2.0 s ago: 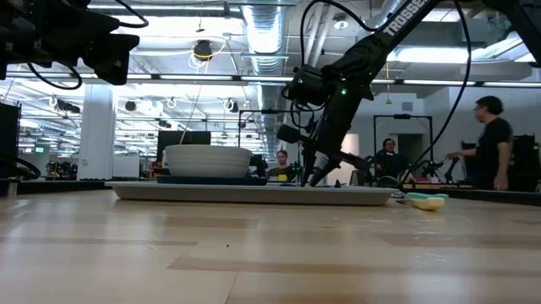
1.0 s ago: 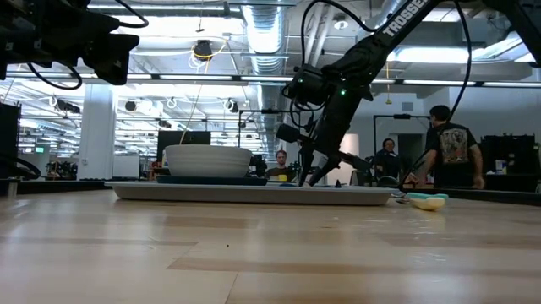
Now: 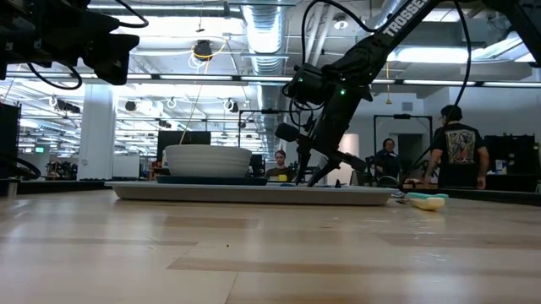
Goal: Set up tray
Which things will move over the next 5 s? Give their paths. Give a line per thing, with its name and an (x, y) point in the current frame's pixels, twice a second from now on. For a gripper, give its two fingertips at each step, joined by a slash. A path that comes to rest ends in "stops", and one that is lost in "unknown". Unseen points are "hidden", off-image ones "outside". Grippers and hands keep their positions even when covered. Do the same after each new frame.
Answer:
teal-handled spoon: (419, 196) (419, 196) (419, 196) (419, 196) (419, 196) (419, 196) (420, 196) (425, 197) (414, 193) (361, 174) (307, 155)
robot's left gripper: (137, 38)/(119, 25) (136, 39)/(119, 26) (136, 42)/(119, 28) (133, 43)/(114, 29) (132, 45)/(113, 32) (130, 53)/(110, 39) (128, 63)/(109, 50) stops
robot's right gripper: (297, 185)/(306, 188) (293, 173)/(311, 182) (360, 146)/(373, 147) (388, 170)/(399, 167) (410, 183)/(422, 178) (408, 190)/(421, 188) (398, 190)/(412, 189) (413, 207)/(427, 205) (411, 202)/(414, 202) (354, 157)/(357, 158) (290, 142)/(292, 143)

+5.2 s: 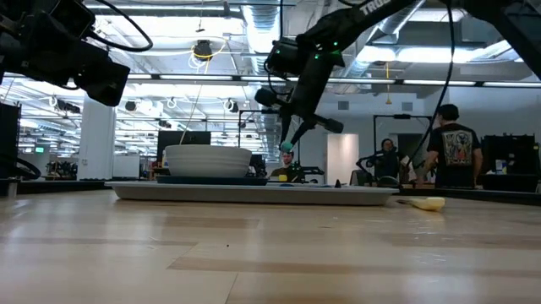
teal-handled spoon: (286, 147) (288, 162) (288, 167) (288, 170) (285, 176) (284, 184) (286, 185) stops
robot's left gripper: (127, 69)/(108, 57) (127, 71)/(107, 59) (127, 71)/(108, 59) (127, 71)/(108, 59) (140, 82)/(127, 70) stops
robot's right gripper: (282, 150)/(284, 152) (283, 169)/(286, 170) (284, 170)/(287, 171) (284, 171)/(287, 172) (278, 180)/(281, 181) (280, 189)/(283, 189) (288, 191)/(291, 192) (284, 190)/(290, 192) (283, 190)/(289, 191) (280, 189)/(292, 192) (274, 181)/(292, 187)

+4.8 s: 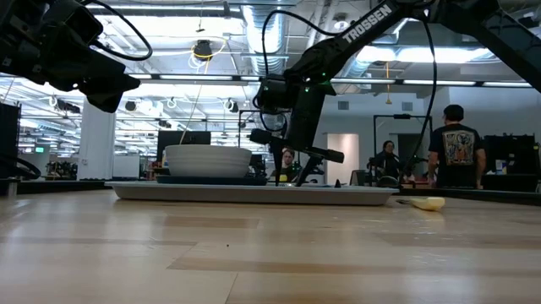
yellow-handled fork: (423, 203) (423, 203) (423, 203) (423, 203) (423, 203) (423, 203) (423, 203) (423, 203) (426, 203) (434, 199) (407, 178)
robot's right gripper: (277, 186)/(294, 191) (275, 174)/(291, 180) (331, 131)/(347, 132) (392, 128)/(406, 125) (452, 168)/(471, 169) (426, 189)/(445, 193) (404, 195)/(426, 200) (407, 203)/(431, 208) (417, 210)/(439, 214) (433, 213)/(440, 214) (428, 208)/(432, 208)

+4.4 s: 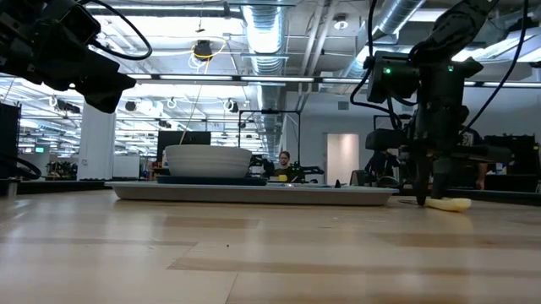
yellow-handled fork: (440, 203) (412, 182) (385, 161) (358, 139) (329, 155) (322, 176) (324, 185) stops
robot's right gripper: (431, 213)/(442, 214) (433, 212)/(437, 213) (406, 181)/(409, 182) (351, 145)/(354, 146) (318, 158)/(321, 159) (314, 182)/(317, 183) (321, 184)/(326, 186) (319, 184)/(327, 186) (307, 98)/(313, 103) (354, 45)/(356, 52) (366, 23)/(364, 32)

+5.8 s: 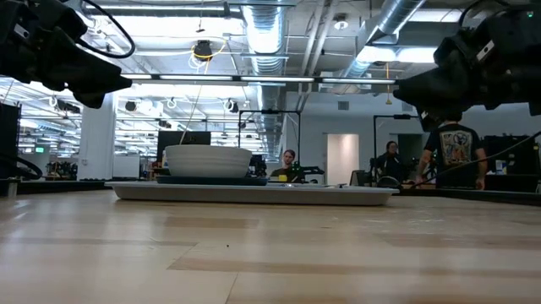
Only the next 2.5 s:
robot's right gripper: (398, 87)/(393, 93) (397, 102)/(393, 109) (398, 116)/(394, 123) (399, 131)/(395, 137) (402, 146)/(398, 151) (405, 159)/(401, 163)

